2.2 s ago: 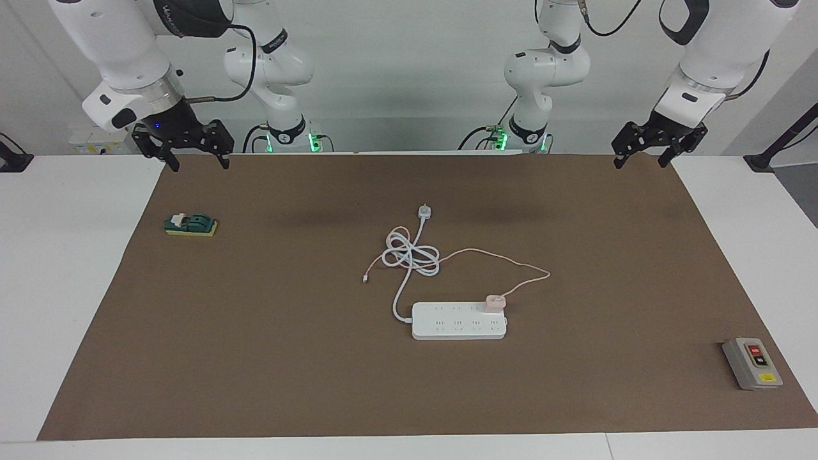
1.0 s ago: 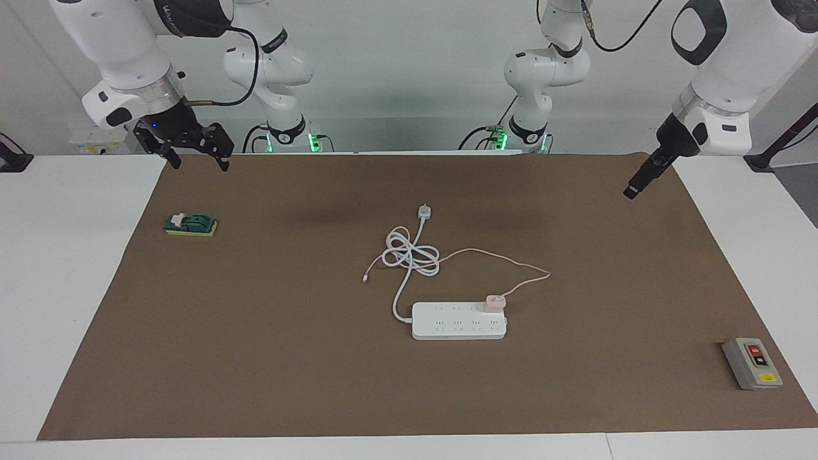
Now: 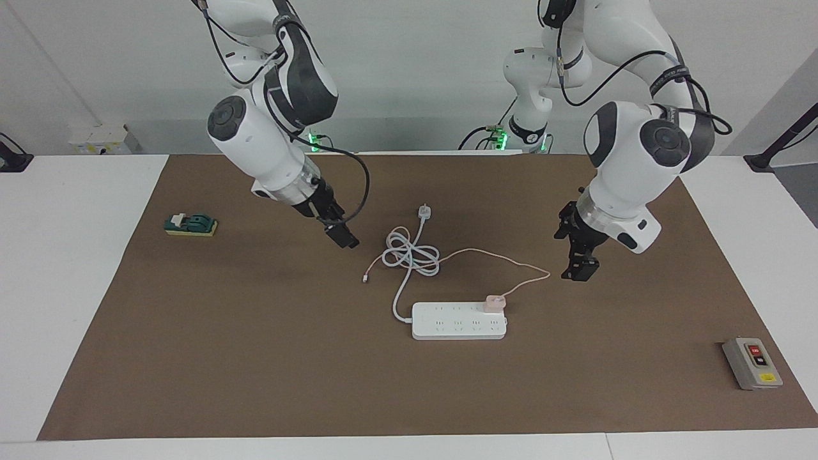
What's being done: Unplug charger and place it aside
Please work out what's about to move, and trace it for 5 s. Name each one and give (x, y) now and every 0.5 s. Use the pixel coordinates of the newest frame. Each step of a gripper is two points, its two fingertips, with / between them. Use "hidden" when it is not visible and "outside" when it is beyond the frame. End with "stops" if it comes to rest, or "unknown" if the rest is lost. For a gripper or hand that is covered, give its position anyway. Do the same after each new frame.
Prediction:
robot's left gripper: (567, 276)/(559, 240) (511, 307)/(502, 272) (487, 325)/(484, 290) (493, 325)/(492, 290) (499, 327)/(499, 292) (502, 327)/(502, 292) (502, 329)/(502, 294) (500, 328)/(500, 297) (500, 312)/(500, 300) stops
robot's right gripper: (343, 217)/(356, 245) (402, 258)/(403, 292) (429, 285)/(431, 321) (426, 296)/(430, 331) (427, 297)/(433, 331) (428, 299)/(434, 333) stops

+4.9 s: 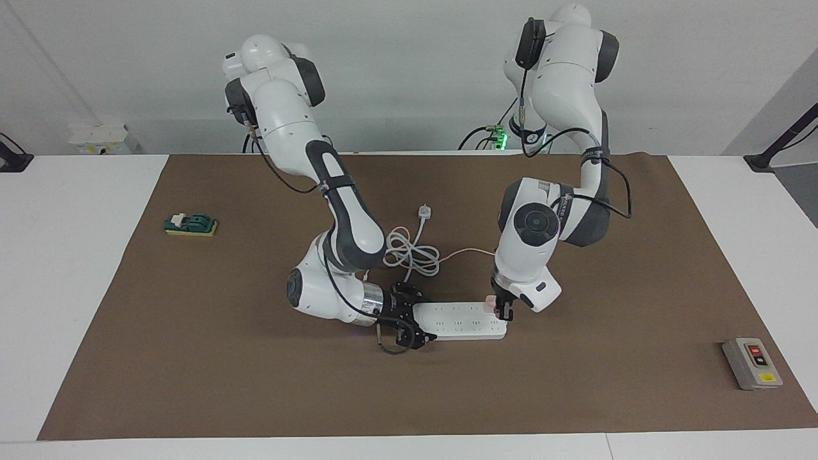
small pink charger: (495, 303) (505, 297) (513, 292) (515, 290) (534, 275) (566, 254) (574, 233) (576, 236) (582, 242) (587, 247) (590, 249)
robot's left gripper: (500, 312)/(500, 300) (502, 309)/(502, 298) (524, 298)/(523, 287) (522, 299)/(523, 288) (534, 294)/(539, 284) (567, 264)/(576, 258) (576, 234)/(585, 231) (574, 239)/(583, 238) (581, 247)/(591, 245) (601, 240)/(629, 238) (642, 218)/(672, 210)
robot's right gripper: (428, 304)/(434, 336) (428, 305)/(434, 336) (428, 305)/(434, 336) (428, 304)/(434, 336) (434, 305)/(441, 338) (430, 303)/(436, 336) (395, 290)/(399, 326) (332, 265)/(333, 303) (289, 233)/(297, 266) (241, 222)/(272, 238) (192, 214)/(240, 212)

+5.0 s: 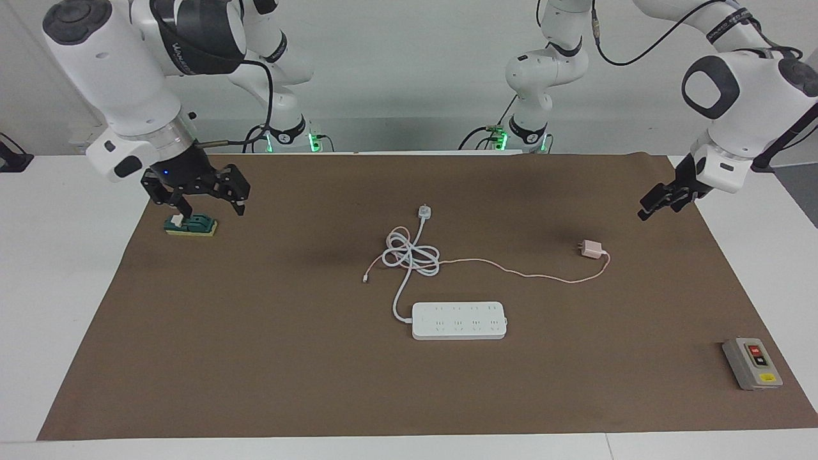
robot's left gripper: (643, 217)/(673, 210) (654, 203)/(685, 190) (661, 194)/(691, 178) (641, 185)/(674, 170) (614, 194)/(650, 184) (608, 193)/(646, 186) (608, 184)/(647, 178) stops
robot's right gripper: (191, 213)/(239, 211) (181, 180)/(228, 176) (179, 181)/(225, 179) (173, 171)/(220, 170) stops

